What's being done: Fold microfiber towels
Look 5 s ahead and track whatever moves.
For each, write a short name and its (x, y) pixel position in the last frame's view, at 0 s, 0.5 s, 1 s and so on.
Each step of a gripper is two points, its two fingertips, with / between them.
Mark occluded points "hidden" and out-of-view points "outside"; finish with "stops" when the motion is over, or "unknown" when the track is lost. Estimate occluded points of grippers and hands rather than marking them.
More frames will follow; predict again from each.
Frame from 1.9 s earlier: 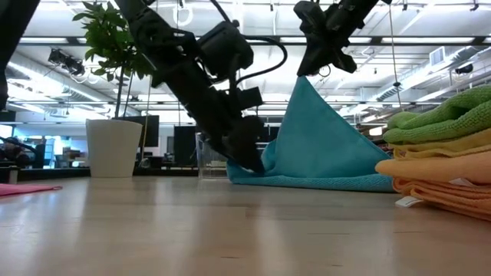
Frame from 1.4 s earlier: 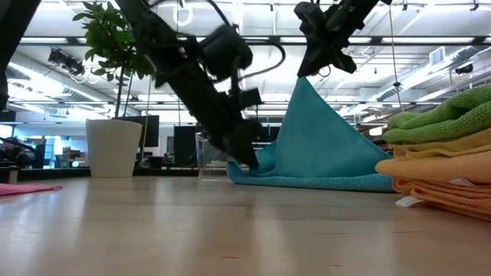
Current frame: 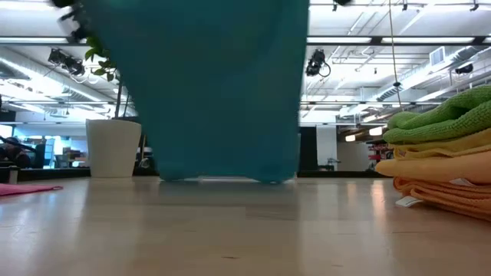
teal microfiber towel: (215, 81) (203, 138) (176, 166) (170, 189) (170, 189) (215, 189) (245, 189) (250, 189) (258, 189) (263, 189) (281, 189)
robot's left gripper: outside (68, 85)/(68, 84) (86, 140)/(87, 140) (96, 143)/(100, 135) (117, 156)/(117, 156) (132, 173)/(132, 173) (193, 105)/(193, 104) (188, 183)/(188, 183) (212, 114)/(212, 113) (220, 166)/(220, 166) (200, 169)/(200, 168)
robot's right gripper: outside (312, 34)/(312, 34) (291, 119)/(291, 119) (285, 116)/(294, 124) (267, 144)/(268, 145) (298, 183)/(298, 183) (298, 125)/(298, 125) (317, 182)/(317, 182) (310, 153)/(310, 153) (298, 181)/(298, 181) (313, 164)/(313, 164)

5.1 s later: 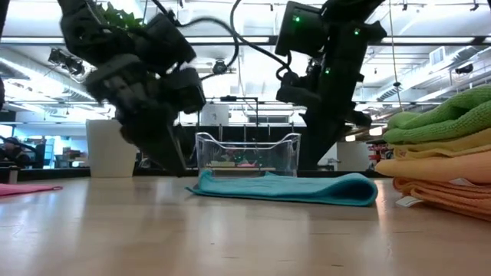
teal microfiber towel: (285, 189) (287, 189) (289, 189) (290, 189) (284, 192) (280, 194) (282, 194) (283, 195) (285, 196) (281, 197) (276, 197)
robot's left gripper: (183, 175)/(183, 174) (199, 183)/(199, 183) (196, 198)/(196, 198) (190, 203)/(190, 203) (180, 206)/(180, 205) (147, 217)/(146, 216) (141, 217)/(141, 216) (147, 214)/(146, 213) (148, 213)/(148, 213) (151, 213)/(150, 212) (134, 121)/(131, 116)
robot's right gripper: (314, 163)/(314, 163) (303, 162)/(303, 162) (313, 180)/(313, 180) (327, 181)/(327, 181) (288, 166)/(288, 166) (256, 169)/(256, 169) (266, 181)/(266, 182) (297, 174)/(297, 174) (315, 173)/(315, 173) (347, 189)/(347, 189) (315, 129)/(316, 129)

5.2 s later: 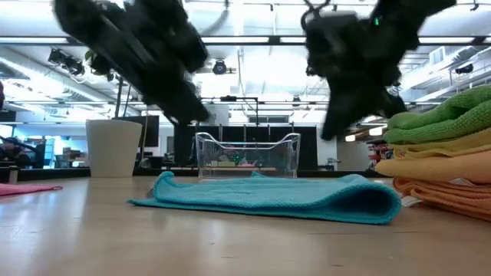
teal microfiber towel: (275, 197) (263, 196) (207, 191) (196, 190) (196, 190) (194, 190) (199, 189) (204, 176) (175, 131) (173, 173) (185, 179)
robot's left gripper: (206, 118)/(206, 118) (253, 189)/(253, 189) (190, 165)/(190, 165) (106, 124)/(93, 120) (119, 162)/(55, 172) (118, 194)/(58, 209) (112, 207)/(109, 208) (115, 205)/(114, 205) (53, 25)/(52, 23) (129, 151)/(129, 151) (157, 152)/(157, 152)
robot's right gripper: (321, 138)/(321, 138) (329, 144)/(329, 144) (311, 108)/(311, 109) (261, 106)/(261, 110) (298, 174)/(284, 175) (309, 210)/(293, 206) (310, 211)/(295, 208) (295, 204)/(295, 204) (275, 7)/(275, 8) (256, 156)/(256, 156) (269, 160)/(269, 161)

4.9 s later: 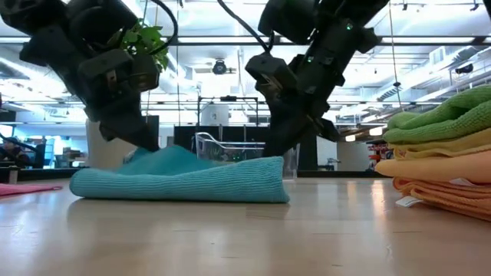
teal microfiber towel: (184, 179) (189, 181) (195, 182) (196, 184) (203, 186) (196, 185) stops
robot's left gripper: (155, 151)/(155, 151) (156, 166)/(156, 166) (159, 156)/(161, 150) (151, 185)/(151, 185) (157, 189)/(157, 188) (174, 143)/(173, 141) (135, 146)/(101, 149) (121, 182)/(80, 191) (121, 188)/(79, 199) (120, 190)/(83, 198) (121, 197)/(94, 204)
robot's right gripper: (268, 160)/(268, 160) (269, 160)/(269, 160) (262, 147)/(271, 152) (260, 143)/(261, 144) (279, 197)/(280, 197) (272, 105)/(274, 110) (280, 130)/(275, 134) (265, 141)/(264, 142) (277, 154)/(269, 149) (278, 187)/(270, 179) (289, 202)/(283, 194)

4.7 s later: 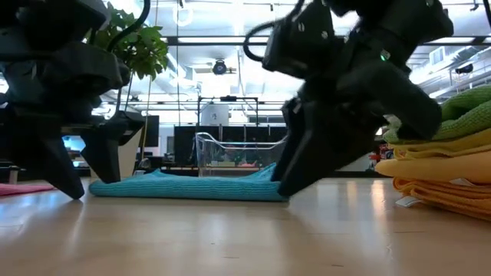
teal microfiber towel: (193, 186) (199, 184) (262, 132) (325, 81) (414, 54) (437, 63) (452, 73) (452, 80) (456, 92) stops
robot's left gripper: (120, 190)/(86, 198) (126, 204)/(105, 209) (140, 123)/(139, 122) outside outside (409, 5)/(410, 4) (471, 28)/(473, 26) (471, 35)/(487, 15) outside (463, 35)/(465, 33) (409, 114)/(411, 112)
robot's right gripper: (282, 192)/(274, 184) (284, 198)/(281, 194) (278, 112)/(278, 112) (370, 43)/(370, 43) (479, 34)/(479, 34) outside outside outside outside outside outside

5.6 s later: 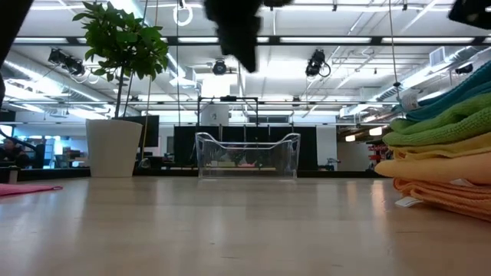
pink microfiber towel: (21, 189) (21, 189) (21, 189) (53, 168) (114, 165) (139, 172) (137, 174) (142, 171) (199, 129) (226, 113) (213, 133)
robot's left gripper: (260, 72)/(260, 69) (75, 138)/(72, 136) (51, 188)/(35, 187) (87, 168)/(86, 168) (162, 117)/(162, 117) (156, 135)/(156, 134) (156, 140)/(156, 140) (150, 142)/(150, 142) (178, 67)/(178, 67) (183, 16)/(183, 15) (96, 73)/(96, 73)
robot's right gripper: (471, 15)/(470, 17) (307, 41)/(308, 48) (263, 74)/(269, 89) (264, 80)/(268, 93) (222, 103)/(229, 114) (207, 134)/(220, 160) (165, 161)/(193, 185) (184, 187)/(194, 193) (279, 70)/(279, 71) (290, 34)/(290, 34) (318, 77)/(318, 77)

